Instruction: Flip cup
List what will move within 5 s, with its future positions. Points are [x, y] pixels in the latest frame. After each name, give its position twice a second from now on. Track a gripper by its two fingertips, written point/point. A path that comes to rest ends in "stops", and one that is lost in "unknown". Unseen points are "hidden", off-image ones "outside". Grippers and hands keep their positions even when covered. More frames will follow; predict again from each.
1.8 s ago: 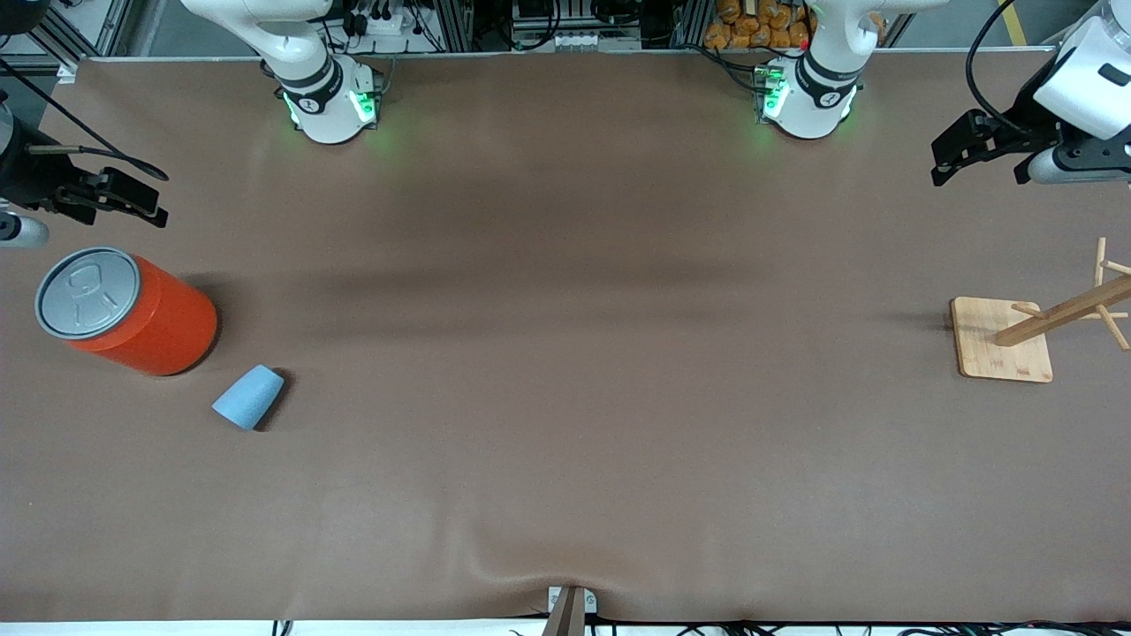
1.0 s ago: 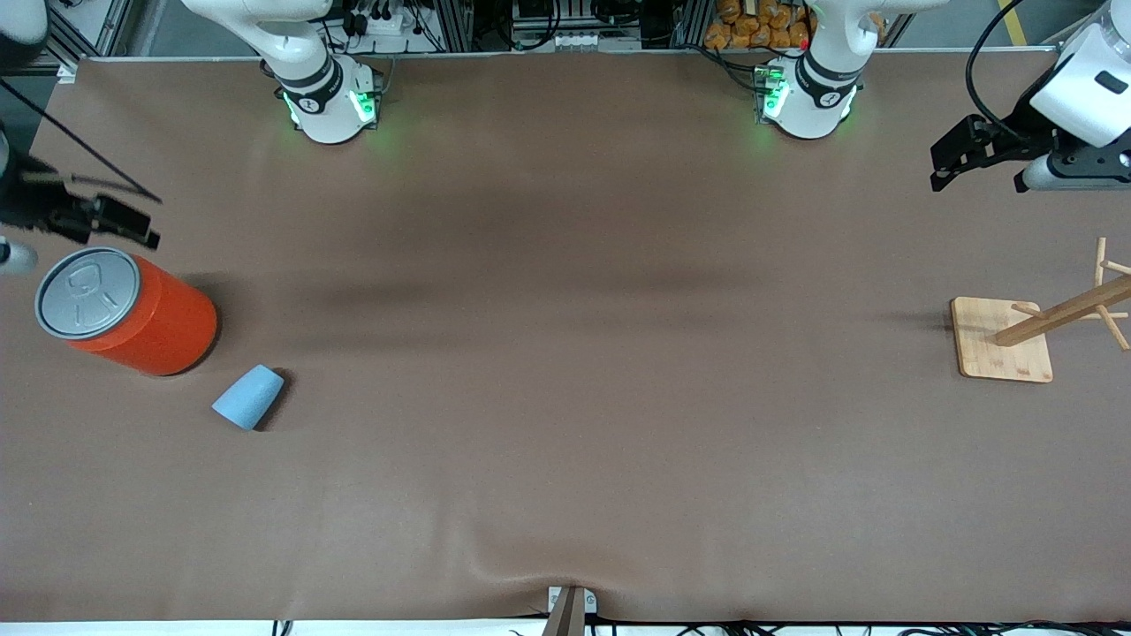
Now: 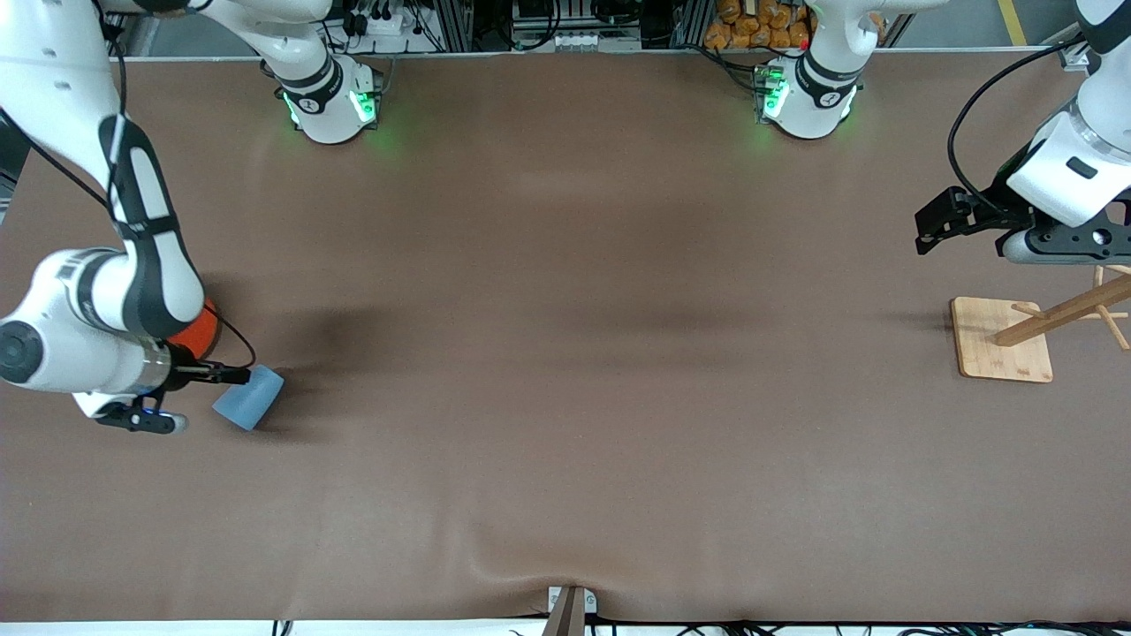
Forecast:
light blue cup: [249, 397] [249, 397] [249, 397] [252, 398] [270, 400] [331, 407] [389, 408] [436, 395] [483, 381] [514, 372] [520, 369]
robot's left gripper: [918, 249]/[991, 250] [926, 248]/[1001, 249] [930, 251]/[1004, 252] [932, 255]/[1007, 256] [931, 263]/[1006, 265] [912, 274]/[986, 276] [906, 274]/[980, 277] [912, 275]/[986, 278] [916, 275]/[990, 278] [889, 284]/[956, 286] [873, 294]/[939, 297]
robot's right gripper: [197, 368]/[243, 374] [205, 382]/[250, 388] [222, 399]/[266, 404] [230, 406]/[274, 409] [243, 398]/[280, 395] [261, 413]/[296, 392] [401, 415]/[423, 379] [535, 378]/[539, 341] [519, 390]/[519, 354] [512, 396]/[509, 354] [509, 396]/[505, 352]

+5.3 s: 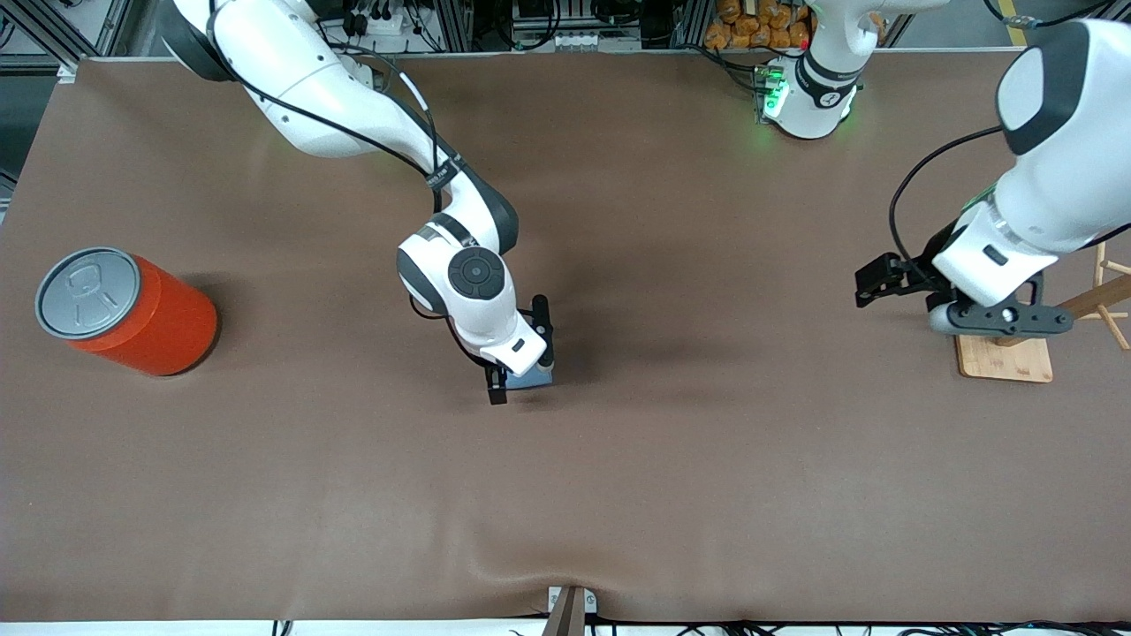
light blue cup: [523, 367] [518, 358] [517, 351] [516, 346] [516, 346] [516, 346] [517, 347] [528, 361] [539, 374] [666, 401] [834, 433]
robot's left gripper: [856, 302]/[921, 306] [811, 322]/[872, 329] [777, 333]/[835, 341] [724, 350]/[772, 354] [624, 367]/[659, 360] [558, 354]/[584, 339] [536, 354]/[556, 338] [526, 357]/[541, 344] [529, 370]/[531, 369] [658, 428]/[659, 427] [828, 443]/[831, 442]
robot's right gripper: [498, 394]/[494, 349] [475, 387]/[476, 338] [355, 405]/[388, 353] [256, 382]/[310, 338] [226, 357]/[290, 326] [131, 302]/[192, 284] [46, 238]/[105, 240] [34, 219]/[101, 223] [50, 217]/[123, 217] [43, 214]/[112, 218] [49, 203]/[118, 207]

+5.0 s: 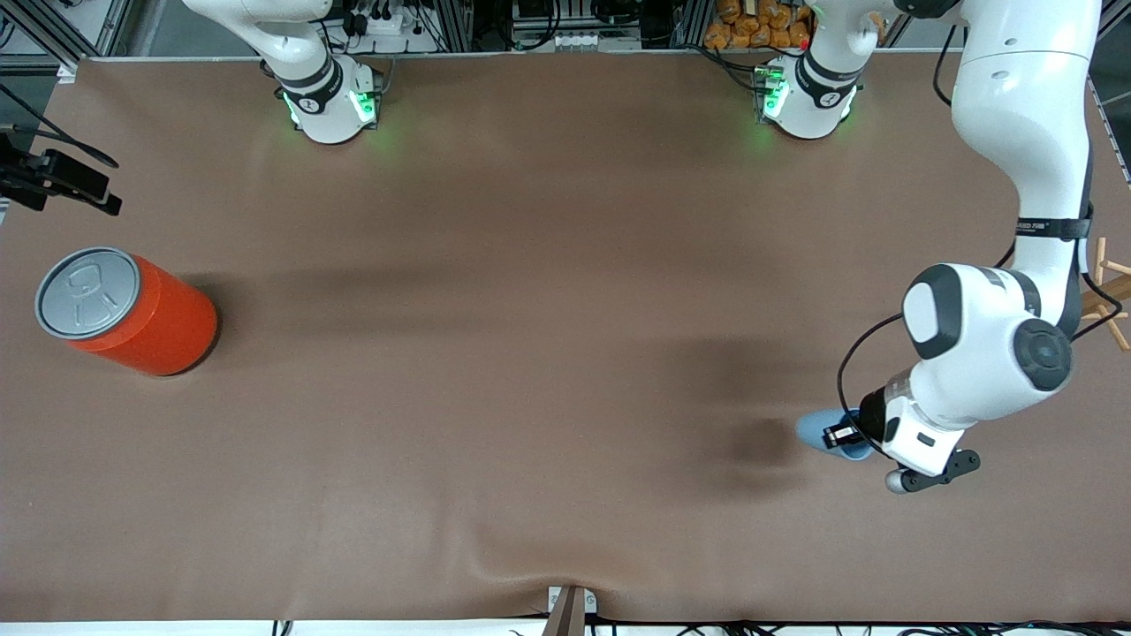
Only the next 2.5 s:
robot's left gripper: [823, 443]/[825, 442] [831, 441]/[834, 440] [833, 454]/[841, 452] [846, 452]/[896, 441] [905, 351]/[973, 332] [932, 246]/[1002, 238]

